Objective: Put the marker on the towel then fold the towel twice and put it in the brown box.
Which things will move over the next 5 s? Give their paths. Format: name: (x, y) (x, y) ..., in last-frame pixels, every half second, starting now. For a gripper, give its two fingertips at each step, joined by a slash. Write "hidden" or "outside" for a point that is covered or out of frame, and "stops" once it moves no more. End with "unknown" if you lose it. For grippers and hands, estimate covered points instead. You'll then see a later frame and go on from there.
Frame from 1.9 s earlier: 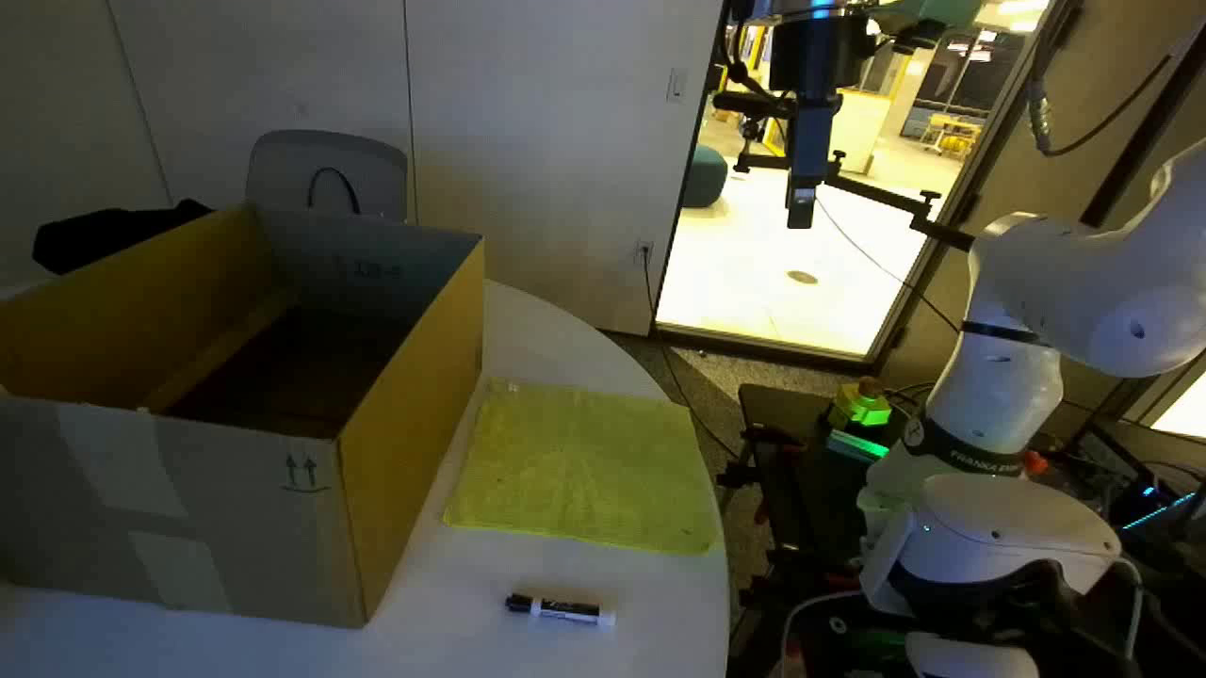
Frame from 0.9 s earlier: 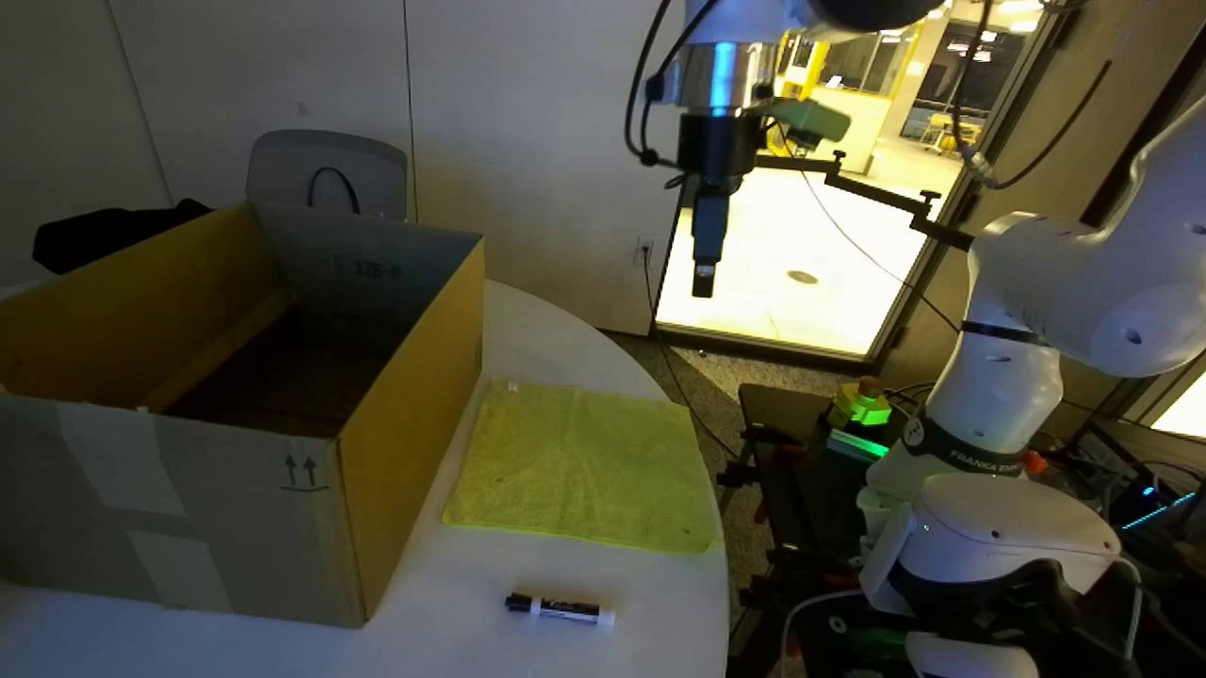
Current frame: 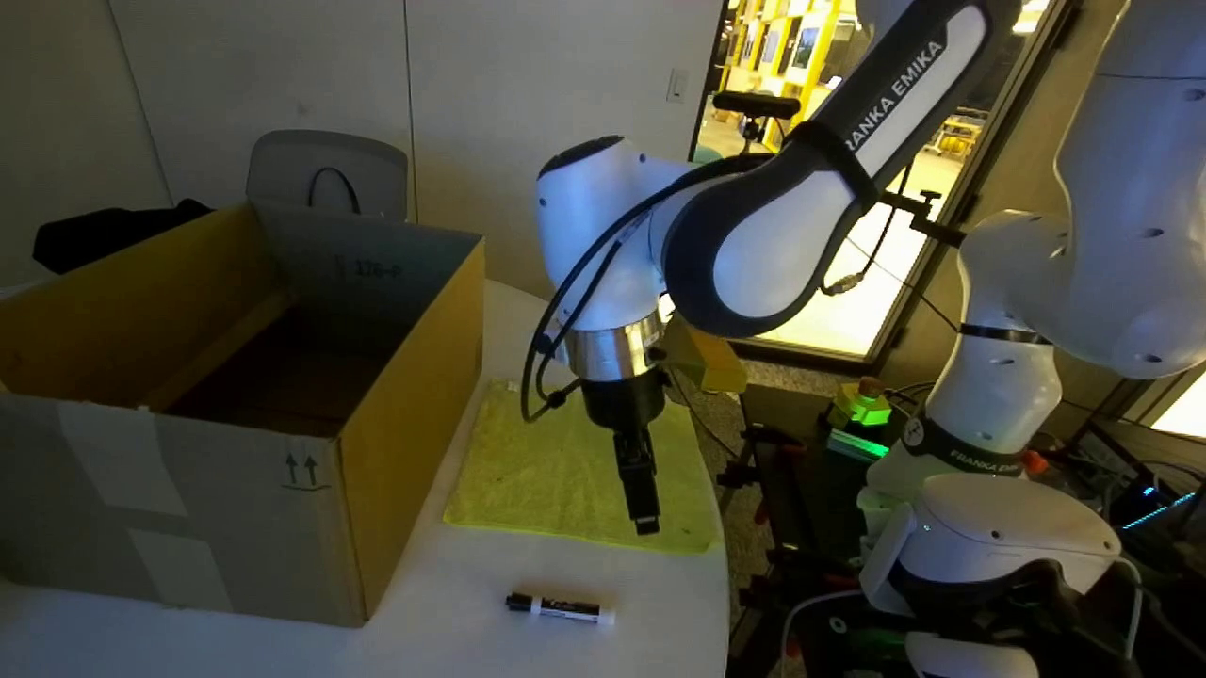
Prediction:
black and white marker: (560, 610) (560, 610) (560, 610) (561, 607) (565, 593) (568, 562) (576, 504) (588, 467) (597, 463) stops
gripper: (636, 468)/(647, 526) (612, 543)/(622, 608) (581, 578)/(586, 646) (568, 583)/(574, 656) (560, 591)/(563, 625) (573, 560)/(574, 575) (574, 493)/(574, 505) (591, 457)/(589, 468) (600, 456)/(598, 466) (602, 440)/(591, 477) (586, 449)/(574, 500)

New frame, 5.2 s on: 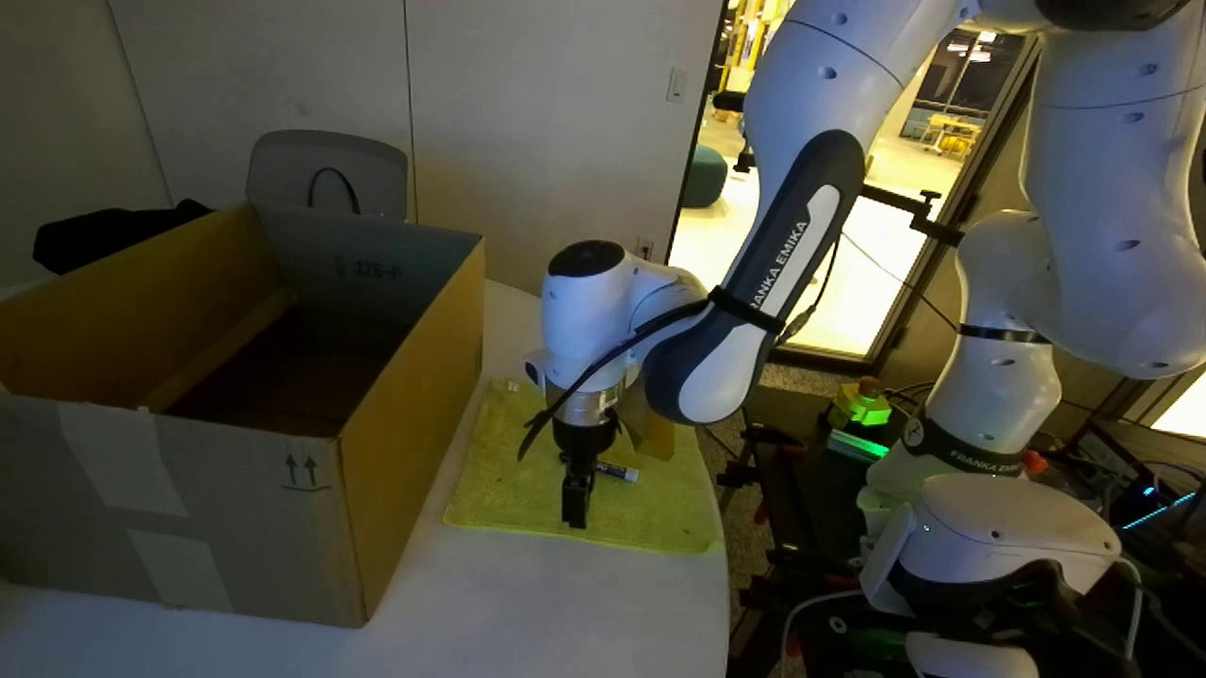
yellow towel: (580, 467) (580, 467) (580, 467) (579, 474) (579, 477) (580, 471) (587, 457) (594, 444) stops
gripper: (587, 470)/(578, 522) (599, 495)/(596, 548) (600, 498)/(601, 549) (598, 511)/(599, 545) (598, 523)/(598, 528) (593, 495)/(593, 499) (599, 447)/(598, 450) (613, 420)/(610, 422) (620, 417)/(611, 422) (632, 406)/(601, 422) (669, 405)/(644, 430)

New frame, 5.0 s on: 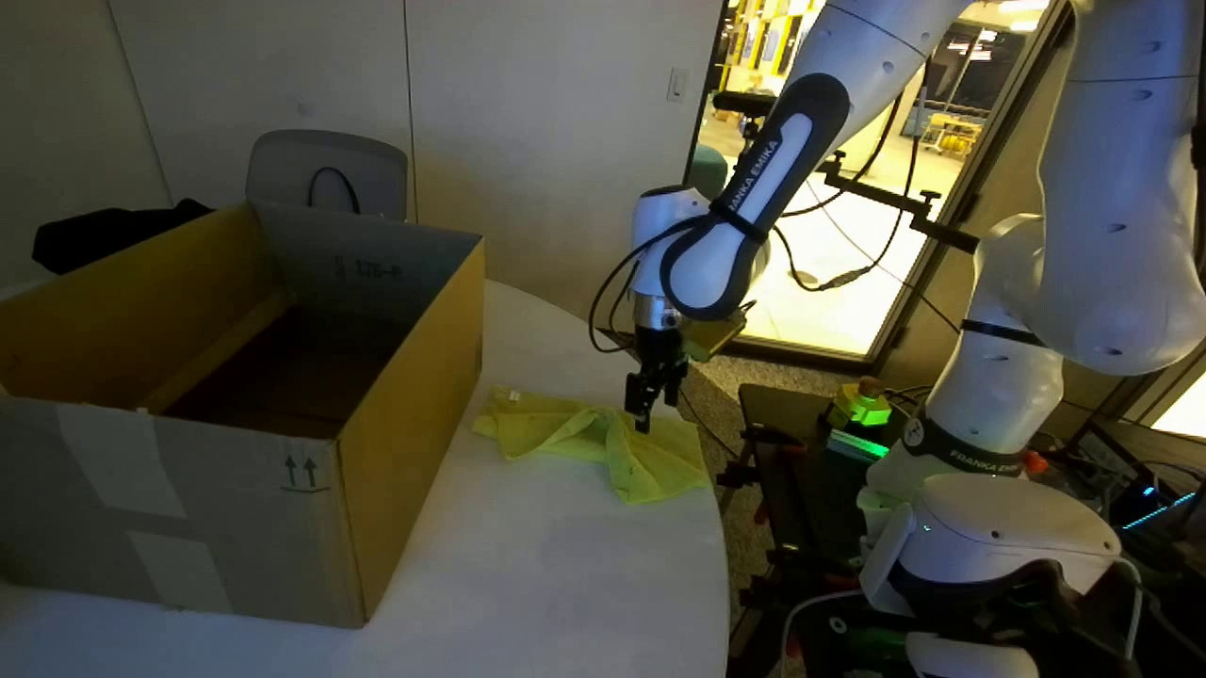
yellow towel: (594, 441) (594, 441) (594, 441) (594, 441) (594, 439) (588, 431) (581, 421) (563, 419) (537, 428) (524, 431) (514, 430)
gripper: (669, 405)/(644, 430) (694, 421)/(686, 455) (676, 426)/(671, 462) (672, 430)/(668, 467) (669, 441)/(668, 459) (669, 436)/(669, 437) (646, 396)/(646, 396) (603, 387)/(602, 388) (557, 408)/(556, 408) (537, 411)/(534, 412) (546, 397)/(518, 406)

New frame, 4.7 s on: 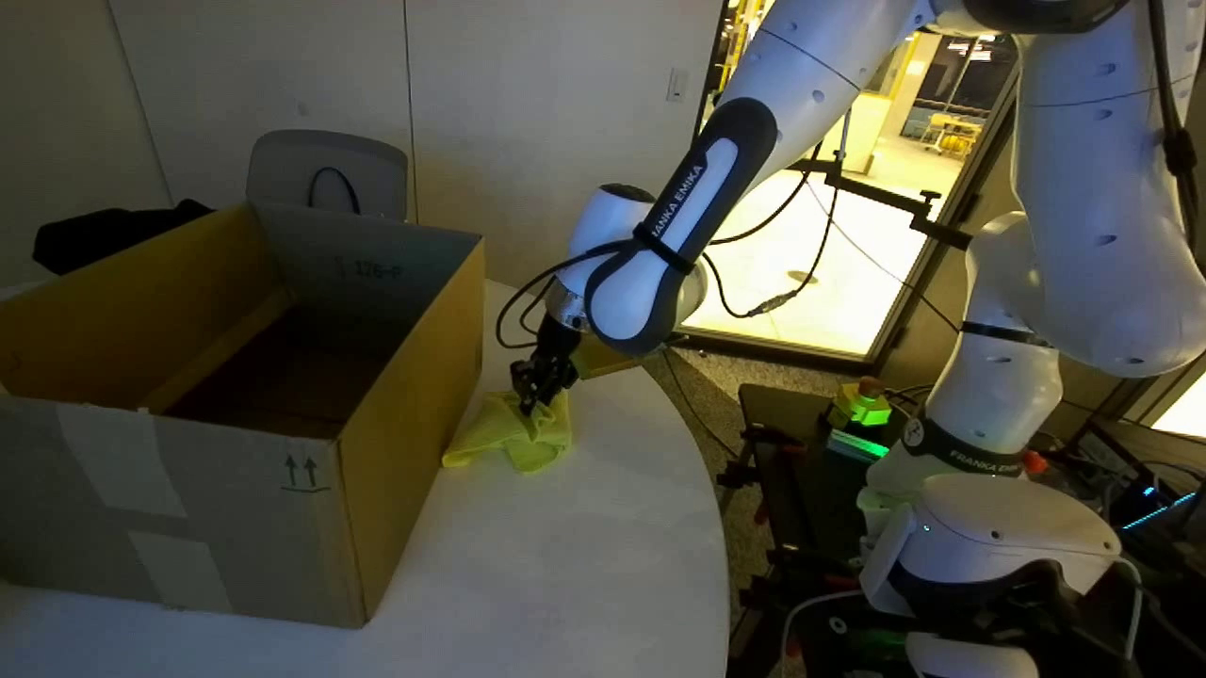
yellow towel: (514, 431) (513, 430) (513, 429) (513, 429) (513, 429) (512, 429) (510, 428) (508, 427) (506, 423) (508, 416) (506, 382)
gripper: (540, 407)/(526, 411) (548, 379)/(511, 391) (564, 345)/(536, 367) (568, 344)/(561, 376) (548, 379)/(554, 416) (537, 396)/(542, 432) (530, 404)/(532, 439) (529, 410)/(528, 444) (529, 422)/(528, 442) (530, 431)/(529, 437) (543, 403)/(543, 407)

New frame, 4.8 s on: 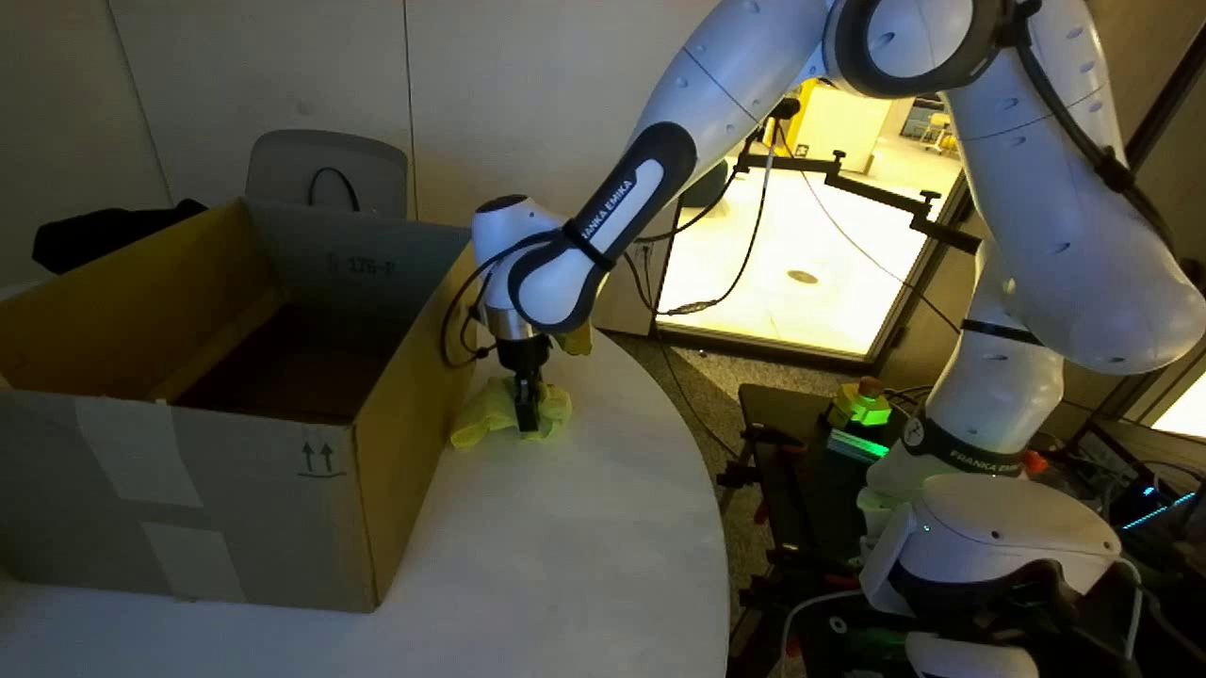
yellow towel: (513, 411) (495, 339) (478, 268) (423, 241) (356, 256) (335, 285) (335, 279) hidden hidden hidden hidden
gripper: (536, 423)/(536, 427) (543, 358)/(543, 362) (514, 288)/(513, 291) (444, 249)/(440, 252) (383, 299)/(376, 303) (371, 323)/(363, 328) (374, 303)/(353, 315) (389, 282)/(338, 310) (430, 267)/(394, 298) (550, 197)/(531, 216) (642, 220)/(642, 235)

